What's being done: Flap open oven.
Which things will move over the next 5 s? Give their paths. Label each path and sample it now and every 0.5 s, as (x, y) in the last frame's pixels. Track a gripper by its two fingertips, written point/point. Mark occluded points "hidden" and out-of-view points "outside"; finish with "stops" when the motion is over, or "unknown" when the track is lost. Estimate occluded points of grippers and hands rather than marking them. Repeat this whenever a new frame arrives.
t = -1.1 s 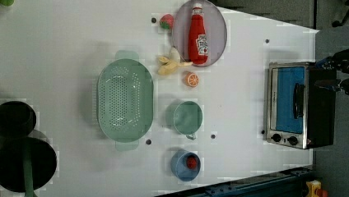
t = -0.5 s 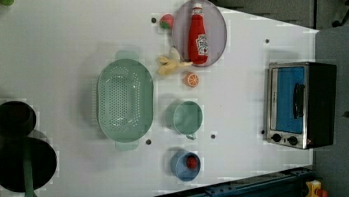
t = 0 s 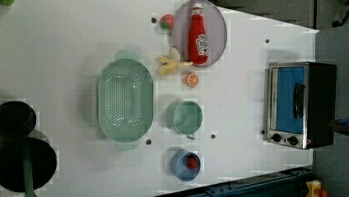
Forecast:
blue oven door with black handle: (290, 100) (290, 100) (290, 100) (290, 100) (290, 100) (290, 100) (290, 100) (288, 100) (281, 100) (269, 100) (260, 99)
robot gripper: (330, 124)/(329, 126) (325, 122)/(324, 125) (323, 116)/(322, 119) (318, 112)/(317, 114) (312, 107)/(311, 109) (303, 103)/(303, 105) (300, 103)/(300, 105) (295, 101)/(295, 104) (281, 100)/(281, 102) (261, 99)/(261, 102) (246, 100)/(246, 102)

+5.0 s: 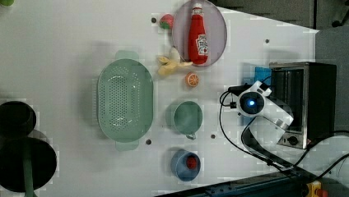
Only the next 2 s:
robot gripper: (246, 100)/(246, 103) (243, 95)/(243, 97) (271, 91)/(270, 95) (300, 93)/(298, 98) (315, 98)/(314, 102)

